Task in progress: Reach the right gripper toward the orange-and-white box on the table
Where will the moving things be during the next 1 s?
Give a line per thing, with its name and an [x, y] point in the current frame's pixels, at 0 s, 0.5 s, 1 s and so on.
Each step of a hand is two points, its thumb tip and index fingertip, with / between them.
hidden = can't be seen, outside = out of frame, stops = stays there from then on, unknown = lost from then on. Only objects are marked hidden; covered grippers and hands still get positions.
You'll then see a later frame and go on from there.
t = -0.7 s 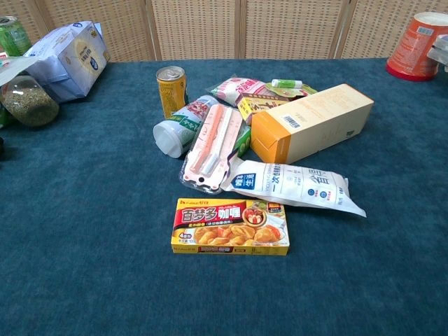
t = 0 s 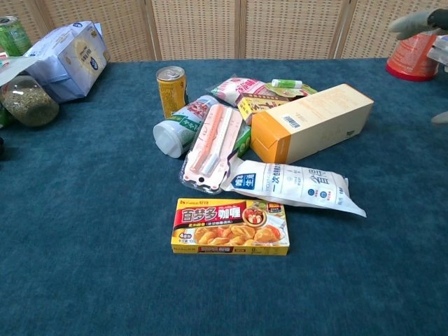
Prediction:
right robot hand: [433, 120]/[390, 28] [346, 135]/[296, 64] [316, 150]/[264, 93]

